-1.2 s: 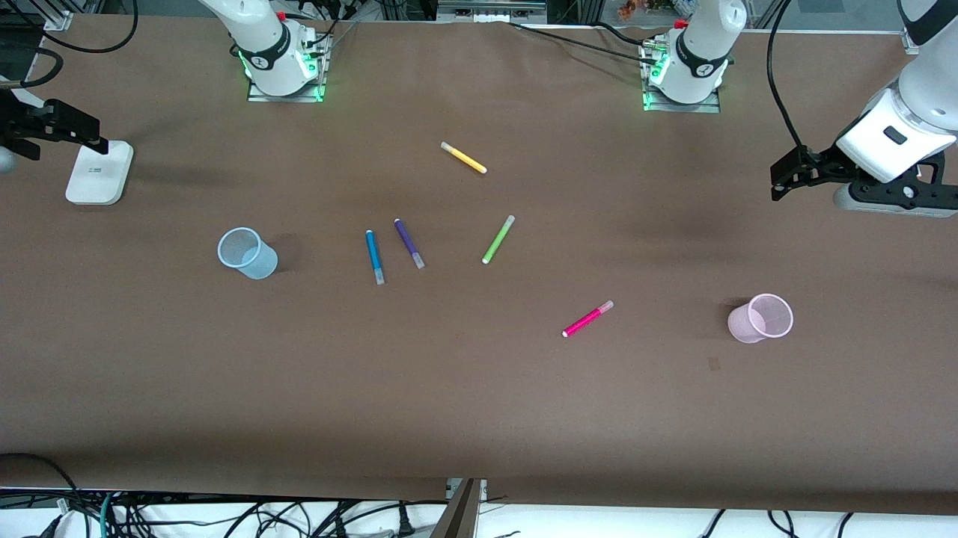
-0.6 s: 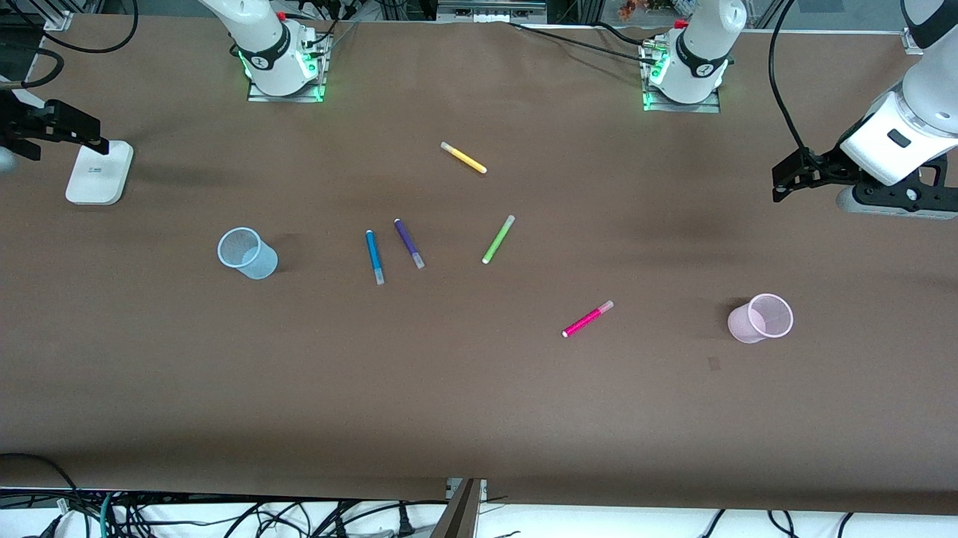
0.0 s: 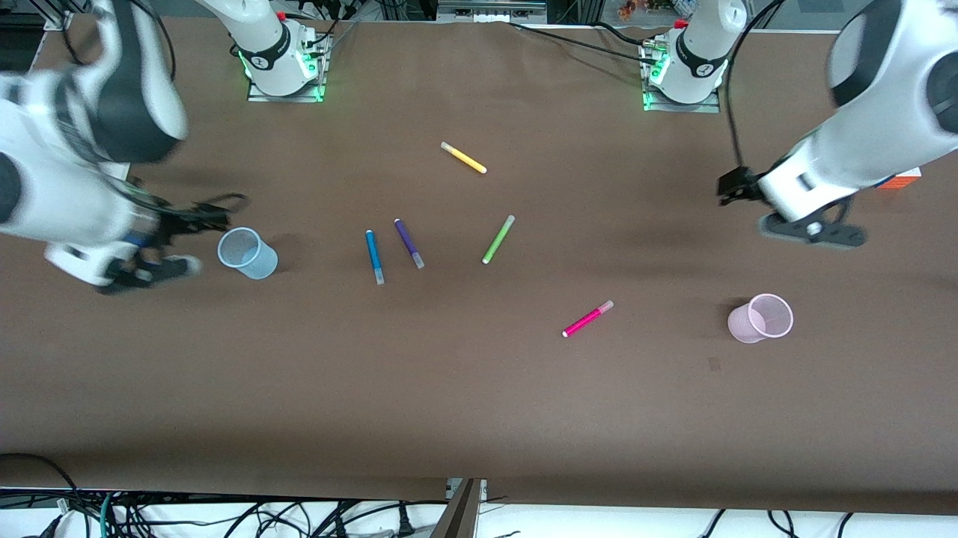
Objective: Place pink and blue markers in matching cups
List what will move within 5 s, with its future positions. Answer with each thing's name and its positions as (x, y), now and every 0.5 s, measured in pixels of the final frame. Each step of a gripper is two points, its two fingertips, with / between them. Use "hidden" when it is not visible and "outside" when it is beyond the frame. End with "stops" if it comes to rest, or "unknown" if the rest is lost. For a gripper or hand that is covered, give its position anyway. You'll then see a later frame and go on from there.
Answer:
blue marker: (374, 257) (374, 257) (374, 257) (374, 257) (374, 257) hidden hidden (251, 247) (250, 245) (249, 247) (249, 253)
pink marker: (587, 318) (587, 318) (587, 318) (587, 318) (587, 318) hidden hidden hidden hidden hidden (766, 318)
robot's left gripper: (726, 200)/(780, 209) (626, 259)/(667, 280) (610, 292)/(639, 323) (590, 296)/(614, 326) (596, 308)/(604, 318) (627, 292)/(633, 298) (743, 263)/(750, 269) (803, 264)/(811, 271) (804, 284)/(811, 291) (782, 274)/(817, 305) (762, 245)/(818, 267)
robot's right gripper: (168, 238)/(220, 226) (280, 285)/(323, 269) (342, 288)/(381, 278) (351, 284)/(387, 277) (366, 282)/(382, 279) (370, 284)/(376, 283) (300, 275)/(306, 270) (264, 261)/(266, 254) (260, 250)/(260, 243) (238, 263)/(241, 235) (170, 259)/(202, 227)

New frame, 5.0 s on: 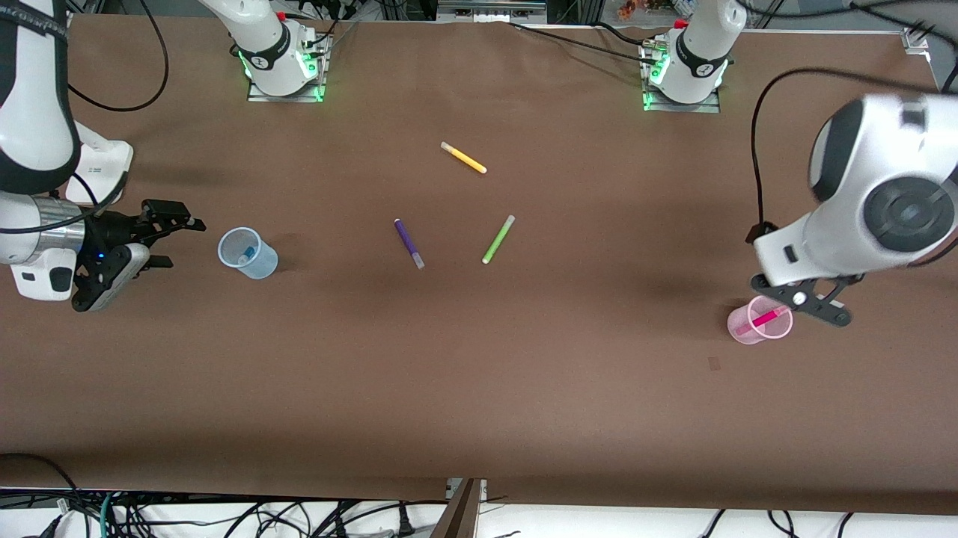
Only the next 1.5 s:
robot's left gripper: (762, 247)/(817, 270) (791, 218)/(853, 228) (790, 211)/(849, 213) (785, 209)/(844, 210)
robot's right gripper: (171, 260)/(202, 227) (158, 222)/(208, 216) (93, 160)/(153, 158) (76, 157)/(137, 157)

